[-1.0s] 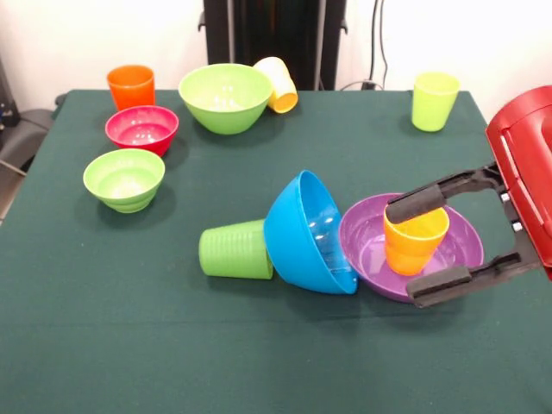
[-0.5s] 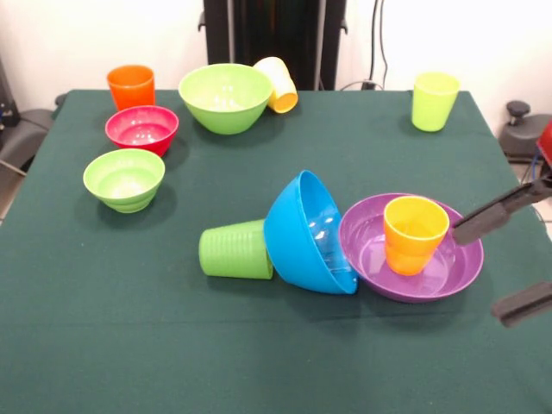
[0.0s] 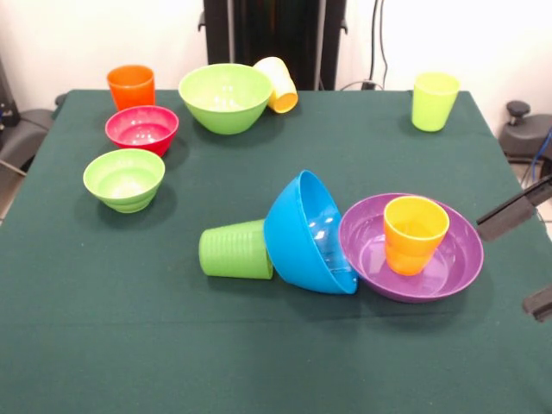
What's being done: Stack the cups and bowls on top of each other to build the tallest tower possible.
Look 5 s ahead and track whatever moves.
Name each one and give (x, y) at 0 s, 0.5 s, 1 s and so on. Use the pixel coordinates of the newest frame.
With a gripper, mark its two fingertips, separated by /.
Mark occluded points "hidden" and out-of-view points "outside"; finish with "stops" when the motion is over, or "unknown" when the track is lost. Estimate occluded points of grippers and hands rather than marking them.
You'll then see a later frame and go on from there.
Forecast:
gripper: (489, 238)/(524, 295) (548, 246)/outside outside outside outside outside outside (540, 219)/outside (416, 272)/(425, 348) (378, 291)/(391, 366) (373, 290)/(388, 366)

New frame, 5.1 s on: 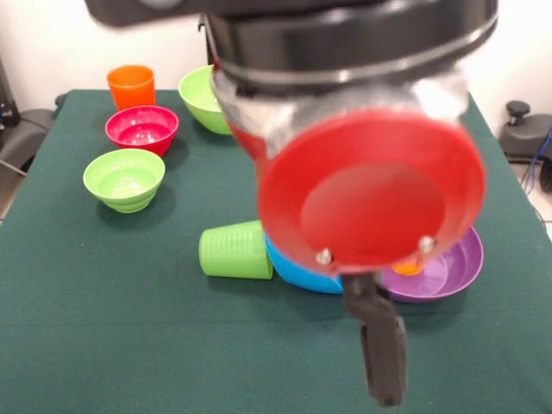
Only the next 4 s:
gripper: (374, 285)/(389, 361) (369, 189)/(387, 258) (327, 100)/(348, 162) (350, 111)/(389, 173) (382, 23)/(441, 65) outside outside outside outside

